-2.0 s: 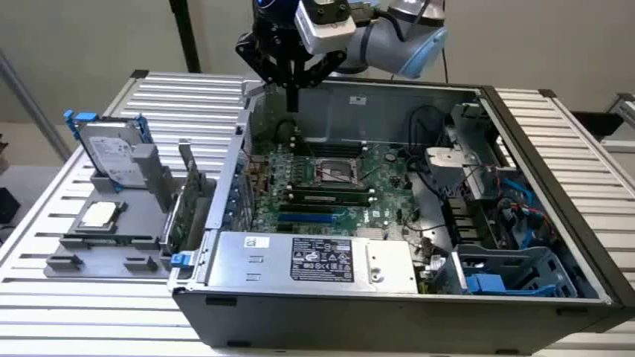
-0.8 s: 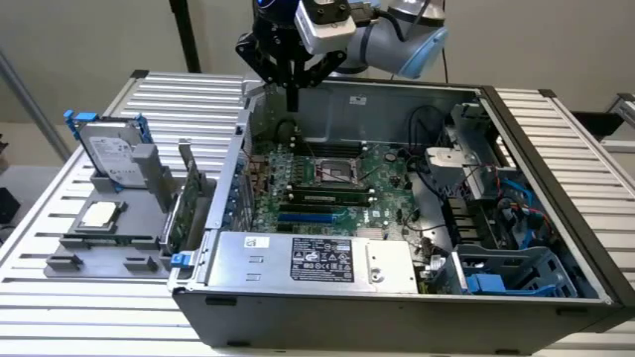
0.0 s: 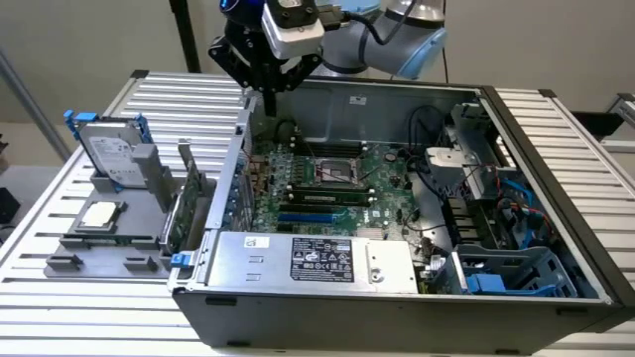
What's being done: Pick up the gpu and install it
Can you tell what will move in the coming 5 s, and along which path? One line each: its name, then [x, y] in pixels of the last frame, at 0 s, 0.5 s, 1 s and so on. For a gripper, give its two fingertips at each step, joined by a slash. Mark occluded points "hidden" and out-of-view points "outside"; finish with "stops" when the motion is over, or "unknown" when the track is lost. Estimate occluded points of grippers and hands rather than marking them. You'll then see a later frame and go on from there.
gripper: [272, 113]/[272, 113] [254, 115]/[254, 115] [236, 117]/[236, 117] [219, 119]/[219, 119] [201, 121]/[201, 121] [183, 125]/[183, 125] [167, 130]/[167, 130] [156, 133]/[156, 133] stops

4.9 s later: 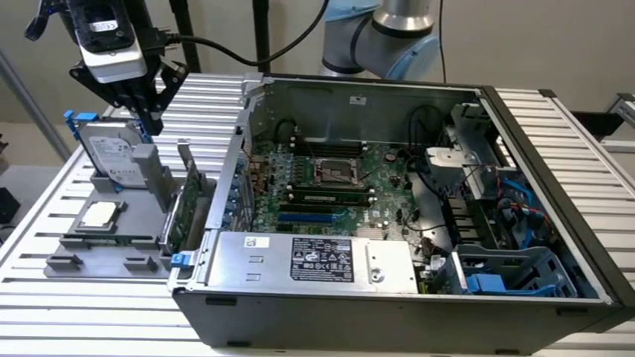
gripper: [156, 133]/[156, 133] [185, 127]/[119, 123] [186, 127]/[119, 124] [186, 133]/[120, 130] [186, 141]/[121, 137] [186, 148]/[122, 144] [186, 154]/[123, 151] [187, 160]/[124, 157] [188, 166]/[125, 162] [189, 171]/[127, 168] [190, 176]/[130, 173]

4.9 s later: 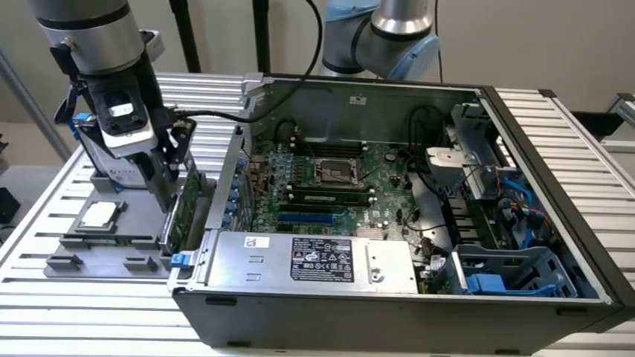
gripper: [190, 175]/[129, 172] [193, 180]/[133, 177] [197, 185]/[138, 181] [199, 189]/[141, 186] [201, 194]/[143, 190] [202, 198]/[145, 194] [202, 200]/[147, 198] stops

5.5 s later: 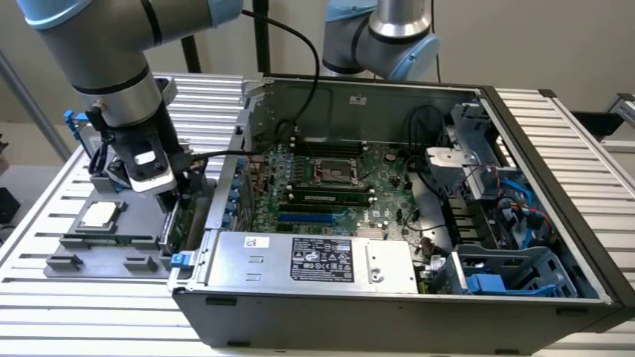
graphics card: [182, 207] [181, 207] [180, 207] [180, 207] [179, 206] [175, 202] [171, 196] [167, 188] [163, 178] [160, 165] [160, 156]
gripper: [204, 203]/[149, 202] [179, 208]/[179, 208] [179, 208]/[179, 208] [177, 208]/[177, 208] [177, 207]/[177, 207] [173, 199]/[173, 199] [169, 190]/[169, 190] [166, 179]/[166, 179] [162, 168]/[162, 168] [158, 154]/[158, 154] [159, 142]/[159, 142]

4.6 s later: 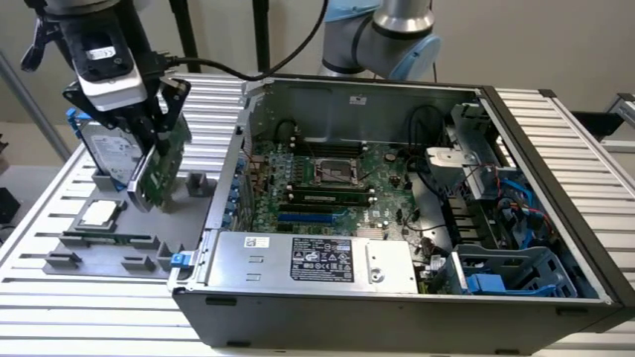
graphics card: [159, 163] [161, 154] [169, 144] [182, 132] [199, 128] [217, 127] [236, 130] [256, 136] [277, 143] [300, 149] [321, 153]
gripper: [157, 152]/[157, 152] [160, 140]/[160, 140] [170, 128]/[170, 128] [183, 114]/[183, 114] [200, 105]/[200, 105] [221, 106]/[221, 106] [243, 107]/[243, 107] [264, 113]/[264, 113] [285, 120]/[285, 120] [305, 127]/[305, 127] [324, 132]/[324, 132]

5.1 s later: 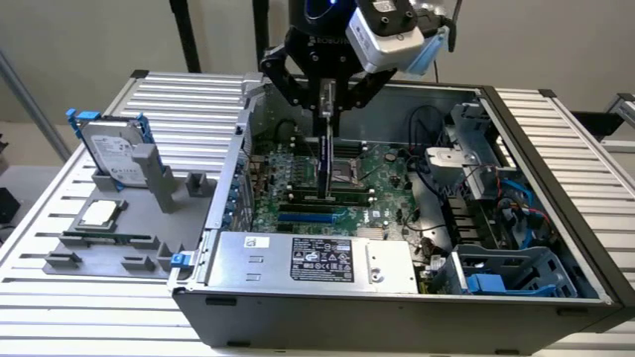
graphics card: [325, 154] [343, 157] [353, 159] [353, 159] [353, 159] [354, 159] [354, 159] stops
gripper: [328, 133]/[328, 133] [346, 135]/[346, 135] [353, 138]/[353, 138] stops

